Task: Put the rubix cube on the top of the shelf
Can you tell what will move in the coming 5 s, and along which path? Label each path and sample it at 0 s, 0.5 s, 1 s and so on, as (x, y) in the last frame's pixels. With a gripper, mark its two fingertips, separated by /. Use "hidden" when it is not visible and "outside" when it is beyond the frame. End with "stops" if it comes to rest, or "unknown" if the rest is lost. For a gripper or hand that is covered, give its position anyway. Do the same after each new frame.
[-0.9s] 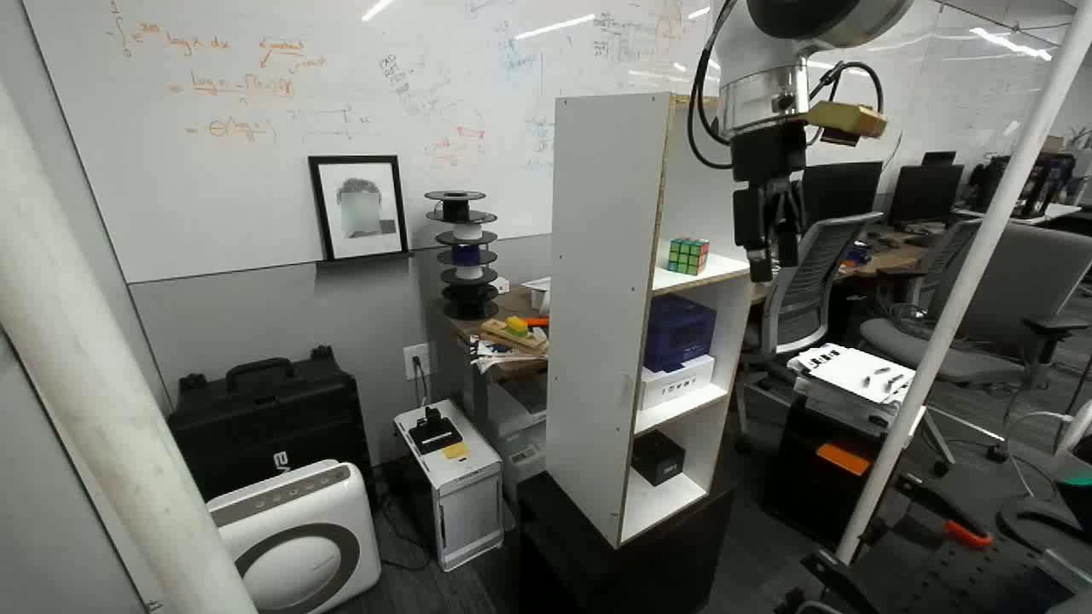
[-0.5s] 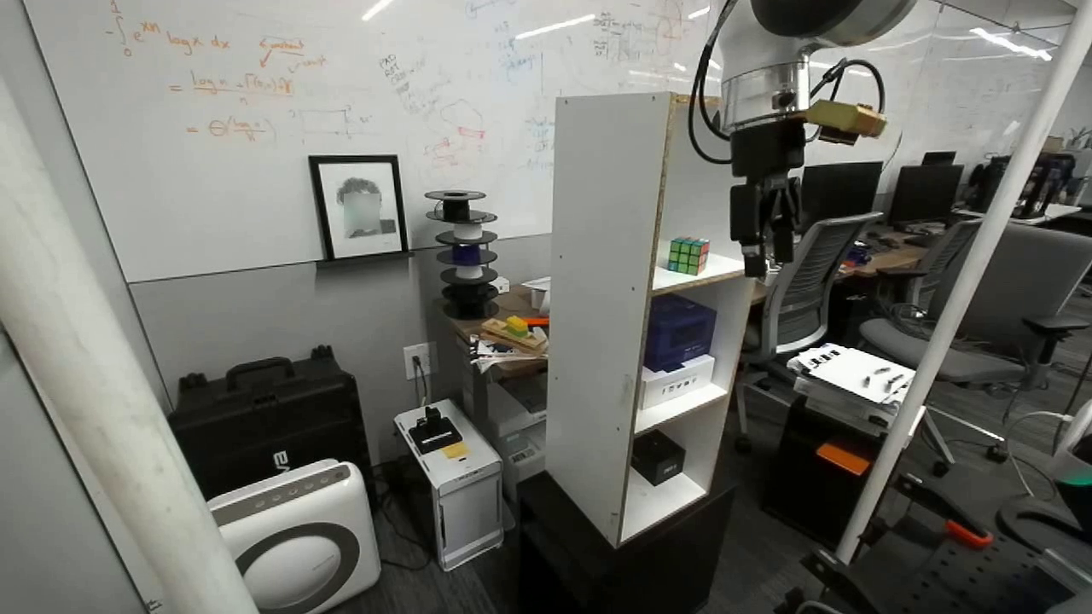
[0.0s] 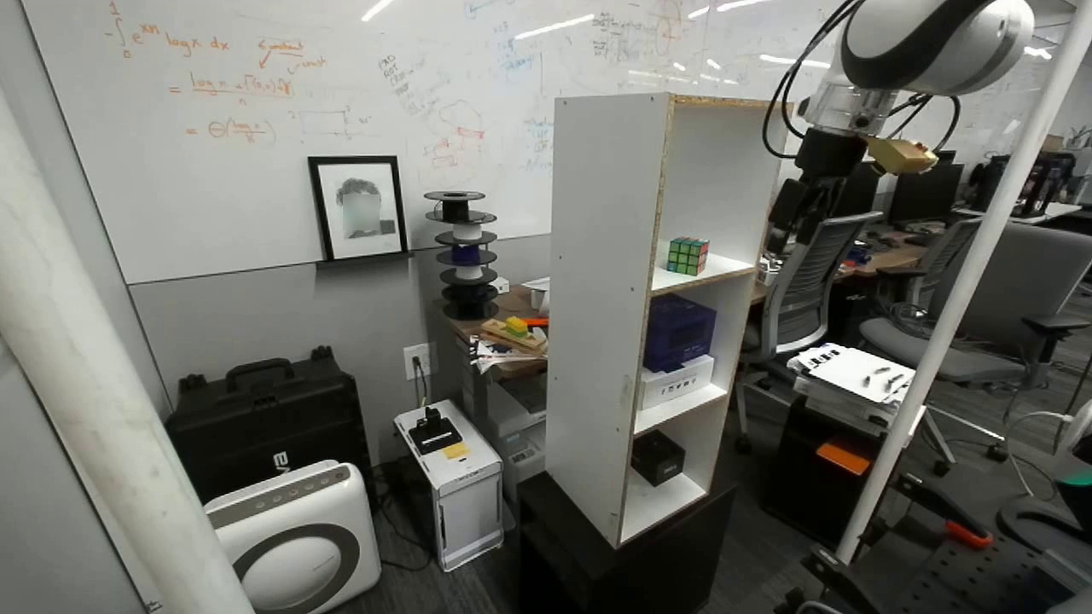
rubik's cube: (688, 256) (687, 256) (686, 256) (683, 256) (679, 256) (709, 259) (728, 208) (739, 70) (728, 18) (696, 68) (689, 78)
black robot gripper: (773, 252)/(804, 242) (742, 253)/(773, 244) (710, 254)/(742, 246) (689, 252)/(717, 248) (674, 249)/(696, 249) (706, 252)/(728, 250) (723, 201)/(749, 202) (730, 65)/(763, 78) outside (681, 35)/(719, 53) (671, 2)/(725, 26)

